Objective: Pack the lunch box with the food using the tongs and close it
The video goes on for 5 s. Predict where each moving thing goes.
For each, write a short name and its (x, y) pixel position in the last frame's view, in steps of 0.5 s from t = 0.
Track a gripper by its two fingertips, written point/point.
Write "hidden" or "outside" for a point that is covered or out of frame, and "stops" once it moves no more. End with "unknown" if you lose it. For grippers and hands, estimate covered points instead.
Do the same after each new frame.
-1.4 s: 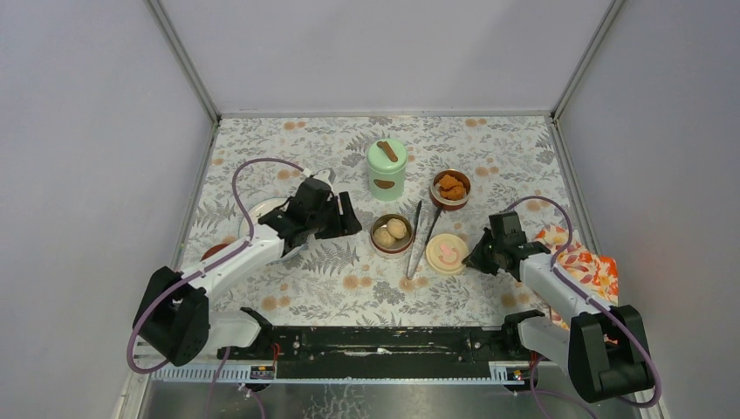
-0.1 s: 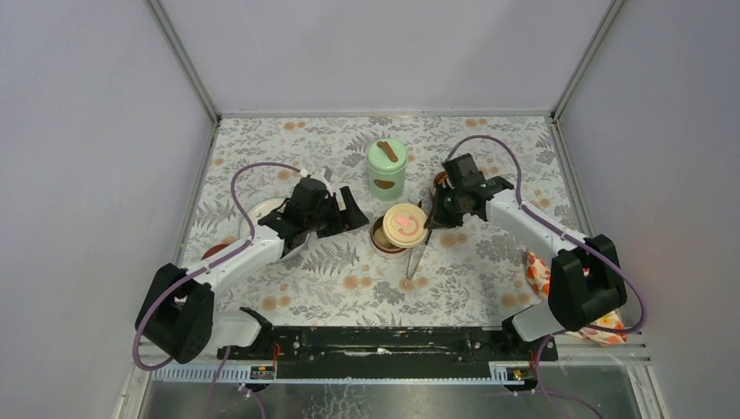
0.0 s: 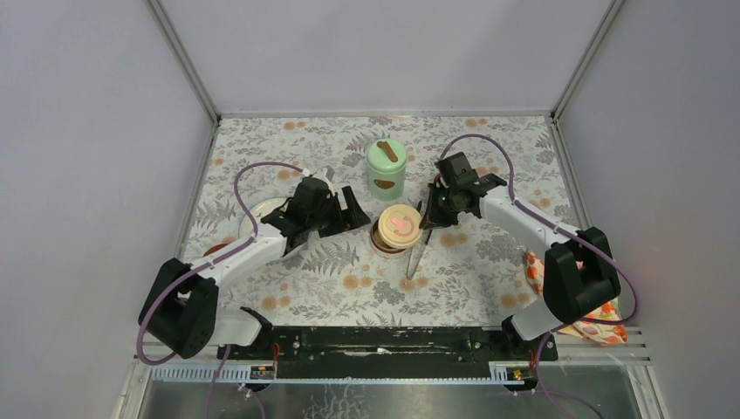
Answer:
cream lid with pink handle: (400, 225) (397, 227) (394, 228) (391, 230) (384, 236) (375, 243) stops
round container with pale buns: (391, 235) (391, 235) (391, 235) (391, 235) (384, 239) (375, 246) stops
robot's left gripper: (345, 225)/(368, 218) (352, 225)/(374, 218) (358, 227)/(376, 221) (363, 218)/(379, 214) (367, 221)/(379, 219) (347, 235)/(366, 232) (343, 242)/(363, 239) (347, 250)/(361, 248) (348, 249)/(361, 248) (349, 248)/(361, 246) (337, 249)/(360, 246)
robot's right gripper: (422, 226)/(422, 226) (415, 230)/(415, 230) (413, 229)/(413, 229) (410, 223)/(414, 223) (406, 223)/(410, 223) (391, 246)/(396, 245) (390, 246)/(399, 244) (389, 250)/(398, 248) (381, 221)/(392, 218) (379, 229)/(388, 225) (393, 237)/(396, 236)

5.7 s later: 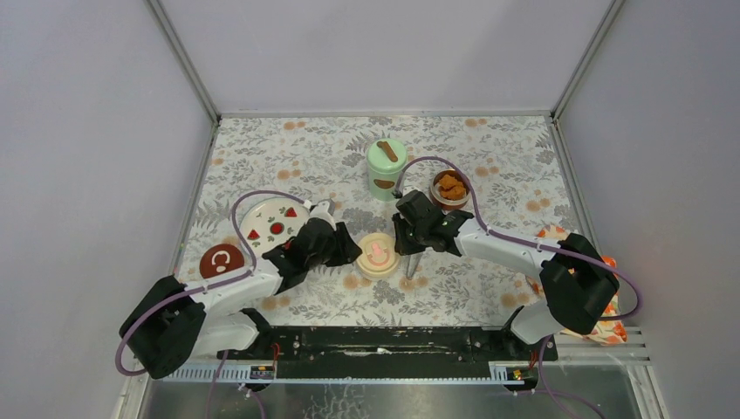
robot's left gripper: (350, 250)/(361, 249) (356, 239)/(360, 239) (350, 231)/(367, 234) (339, 239)/(364, 247) (346, 246)/(369, 256) (353, 245)/(372, 249) (351, 249)/(367, 250) (350, 254)/(368, 254) (351, 257)/(370, 257) (351, 257)/(372, 257) (356, 264)/(381, 272)
robot's right gripper: (397, 249)/(399, 248) (394, 251)/(400, 249) (392, 245)/(405, 239) (387, 230)/(400, 224) (385, 233)/(392, 229) (395, 238)/(396, 237) (399, 245)/(403, 244) (385, 228)/(393, 224) (384, 235)/(391, 231) (386, 245)/(396, 240) (379, 243)/(402, 231)

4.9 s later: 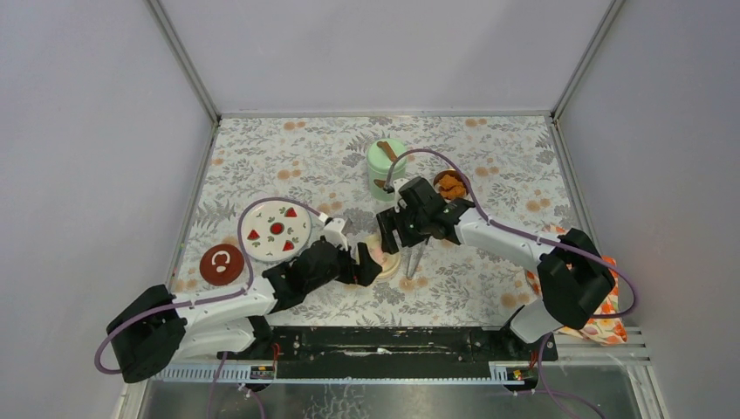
robot's right gripper: (383, 248)/(404, 238) (370, 239)/(394, 225) (370, 245)/(393, 231) (374, 249)/(396, 234) (388, 264)/(413, 251) (373, 234)/(398, 220) (370, 240)/(394, 225) (377, 247)/(400, 231) (386, 254)/(411, 241) (382, 258)/(408, 247) (372, 231)/(398, 219)

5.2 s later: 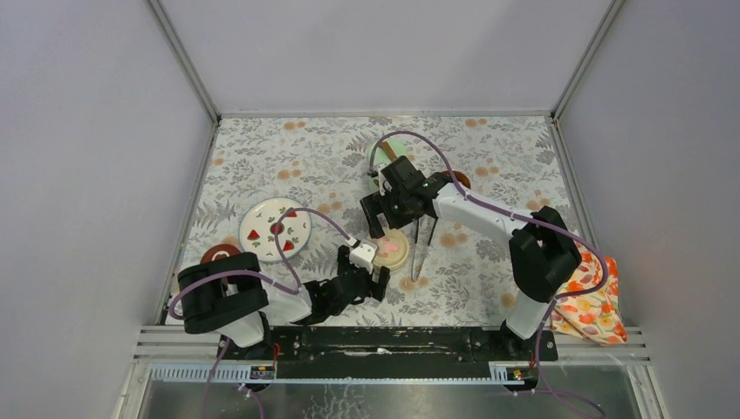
cream lid with pink handle: (390, 248) (390, 249) (388, 248) (386, 246) (381, 244) (376, 241) (377, 241) (378, 239) (379, 234) (367, 229) (354, 223)
round container with pale buns: (390, 251) (390, 252) (388, 251) (386, 250) (381, 247) (376, 244) (377, 245) (378, 243) (379, 238) (367, 232) (354, 226)
robot's left gripper: (362, 261)/(388, 274) (364, 260)/(390, 273) (365, 261)/(391, 273) (364, 262)/(388, 273) (356, 260)/(383, 269) (346, 256)/(375, 264) (338, 244)/(364, 245) (350, 246)/(366, 246) (356, 237)/(367, 235) (326, 233)/(354, 229) (276, 230)/(302, 214)
robot's right gripper: (373, 235)/(398, 222) (382, 243)/(401, 233) (395, 240)/(403, 236) (401, 241)/(403, 240) (396, 243)/(400, 242) (390, 240)/(404, 237) (396, 236)/(409, 233) (393, 244)/(403, 241) (392, 244)/(401, 242) (375, 242)/(386, 241) (357, 233)/(376, 230)

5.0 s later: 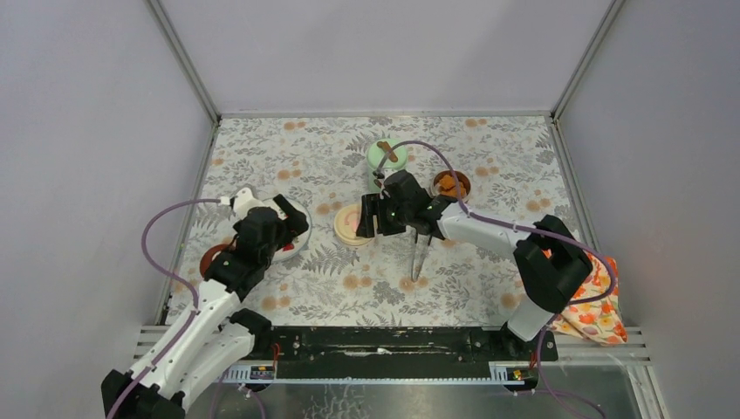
white plate with watermelon pattern: (275, 229) (275, 229) (275, 229) (277, 228) (292, 220) (317, 206) stops
dark red lid: (221, 264) hidden (221, 264) (225, 260) (242, 245) (273, 239) (283, 247) stops
metal tongs with black tips: (421, 241) (421, 241) (421, 241) (421, 241) (421, 241) (421, 241) (421, 241) (421, 241) (446, 241) (494, 240) (501, 238)
robot's left gripper: (276, 230)/(302, 214) (235, 255)/(252, 228) (213, 279)/(220, 250) (223, 282)/(225, 266) (248, 261)/(251, 250) (275, 257)/(280, 248) (284, 275)/(295, 258) (271, 248)/(292, 226) (243, 217)/(272, 201) (238, 213)/(270, 200) (238, 213)/(270, 200)
robot's right gripper: (358, 233)/(377, 229) (404, 227)/(431, 222) (420, 224)/(449, 220) (422, 223)/(451, 220) (422, 223)/(451, 220) (422, 223)/(452, 220) (421, 224)/(451, 222) (423, 230)/(442, 230) (444, 244)/(445, 244) (505, 242)/(506, 242) (497, 194)/(515, 202)

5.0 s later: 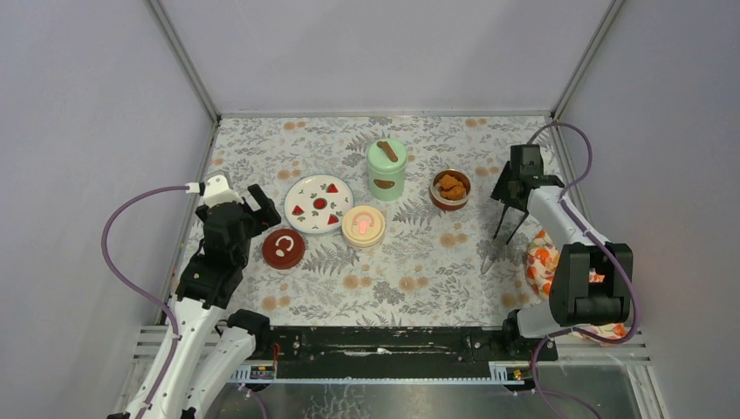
dark red lid: (283, 248) (283, 248) (283, 248) (283, 248) (283, 248) (283, 248) (283, 248) (284, 247) (286, 246) (291, 240) (320, 233)
red container with fried food: (450, 190) (451, 191) (450, 191) (446, 189) (436, 223) (424, 248) (415, 252) stops
robot's left gripper: (238, 213)/(270, 200) (239, 213)/(272, 201) (239, 213)/(272, 201) (239, 213)/(272, 201) (250, 218)/(281, 203) (259, 246)/(285, 226) (262, 271)/(278, 249) (265, 273)/(275, 259) (272, 257)/(272, 257) (275, 254)/(275, 254) (287, 237)/(287, 237)
robot's right gripper: (499, 197)/(517, 204) (468, 174)/(482, 177) (462, 177)/(470, 178) (466, 188)/(467, 188) (457, 220)/(457, 220) (441, 244)/(441, 244) (425, 239)/(445, 235) (428, 238)/(449, 233) (428, 238)/(451, 233) (436, 234)/(460, 233) (432, 240)/(455, 240)

